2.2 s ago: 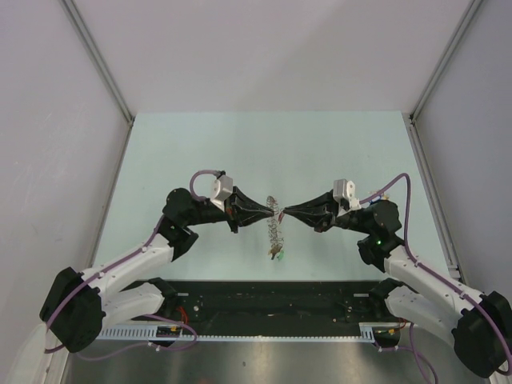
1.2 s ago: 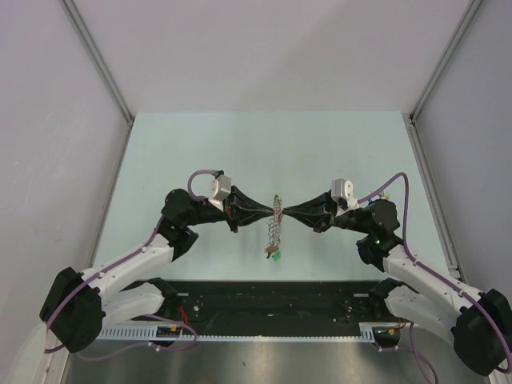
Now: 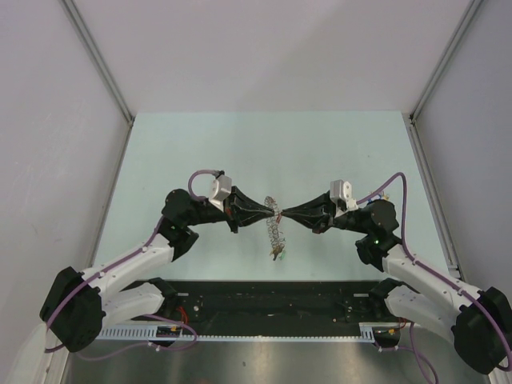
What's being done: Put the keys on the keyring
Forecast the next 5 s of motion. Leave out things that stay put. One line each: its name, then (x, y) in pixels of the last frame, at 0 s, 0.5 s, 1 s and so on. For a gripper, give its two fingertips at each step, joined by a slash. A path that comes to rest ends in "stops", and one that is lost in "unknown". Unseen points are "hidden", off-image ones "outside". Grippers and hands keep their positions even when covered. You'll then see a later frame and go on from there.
key with green tag: (281, 254) (276, 255) (272, 256) (274, 256) (279, 255) (274, 256) (269, 257) (272, 256) (273, 255) (269, 253) (272, 257)
key with yellow tag: (275, 253) (270, 252) (267, 252) (270, 252) (274, 253) (269, 253) (263, 253) (266, 252) (268, 252) (267, 252) (269, 255)
robot's right gripper: (281, 211)/(281, 211) (284, 210)/(284, 210) (283, 211)/(283, 211) (283, 211)/(283, 211) (283, 211)/(283, 211) (279, 214)/(279, 214) (279, 215)/(279, 215) (275, 216)/(275, 216) stops

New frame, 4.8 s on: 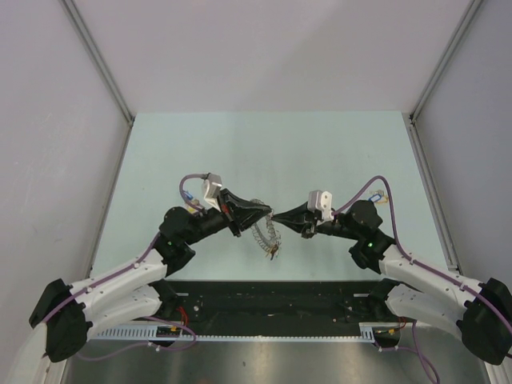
large metal keyring: (265, 224) (270, 232) (272, 241) (274, 242) (274, 239) (273, 233) (272, 232) (271, 232) (265, 229) (268, 233) (271, 238)
key with red tag: (270, 222) (279, 226) (283, 230) (283, 234) (282, 234) (274, 230) (273, 228) (273, 228) (272, 227) (274, 229) (276, 234)
key with green tag: (274, 253) (270, 263) (253, 255) (274, 264) (275, 268) (261, 262) (268, 264) (278, 262) (267, 261) (266, 266) (269, 271)
key with yellow tag: (272, 252) (264, 260) (253, 249) (270, 262) (270, 265) (257, 256) (263, 259) (273, 261) (263, 259) (261, 262) (263, 266)
robot's left gripper: (270, 207)/(270, 207) (257, 205)/(260, 211) (265, 211)/(268, 223) (271, 229)/(271, 235) (273, 234)/(273, 234) (269, 223)/(269, 223) (269, 219)/(269, 219) (269, 220)/(269, 220) (265, 217)/(265, 217) (260, 215)/(262, 218) (266, 214)/(269, 231)
robot's right gripper: (271, 217)/(271, 217) (274, 220)/(274, 220) (274, 224)/(274, 224) (275, 230)/(275, 230) (275, 231)/(275, 231) (279, 225)/(279, 225) (275, 223)/(275, 223) (273, 223)/(273, 222) (273, 221)/(273, 221) (273, 223)/(273, 223) (274, 229)/(274, 229)

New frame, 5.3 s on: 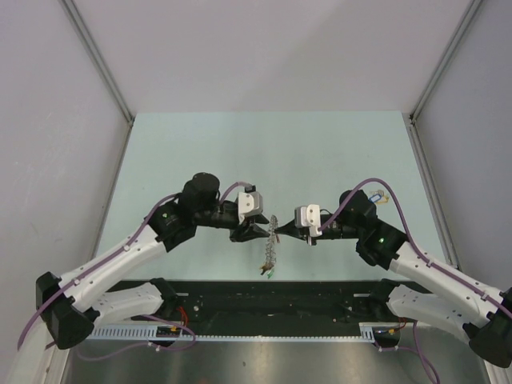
large metal keyring: (272, 241) (273, 242) (272, 241) (267, 237) (261, 229) (253, 218) (261, 207) (278, 182) (282, 178) stops
key with red tag: (277, 237) (277, 238) (275, 236) (270, 235) (265, 228) (259, 214) (256, 194) (266, 182) stops
key with green tag: (270, 273) (274, 274) (271, 272) (271, 268) (270, 257) (264, 244) (275, 226) (301, 198) (309, 193) stops
key with yellow tag: (265, 269) (268, 271) (266, 268) (266, 265) (267, 257) (262, 244) (273, 226) (288, 203) stops
robot's left gripper: (269, 223)/(269, 234) (272, 232)/(272, 238) (272, 233)/(272, 233) (266, 228)/(266, 228) (261, 221)/(261, 221) (255, 207)/(255, 207) (263, 193)/(263, 193) (270, 178)/(272, 179) (239, 187)/(259, 191) (191, 171)/(218, 169) (124, 189)/(153, 184)
robot's right gripper: (274, 231)/(274, 231) (274, 232)/(274, 232) (275, 230)/(275, 230) (274, 230)/(274, 230) (267, 228)/(267, 228) (268, 224)/(269, 221) (283, 213)/(306, 195) (303, 205)/(330, 194) (312, 202)/(339, 195) (345, 191)/(376, 190) (370, 191)/(404, 193)

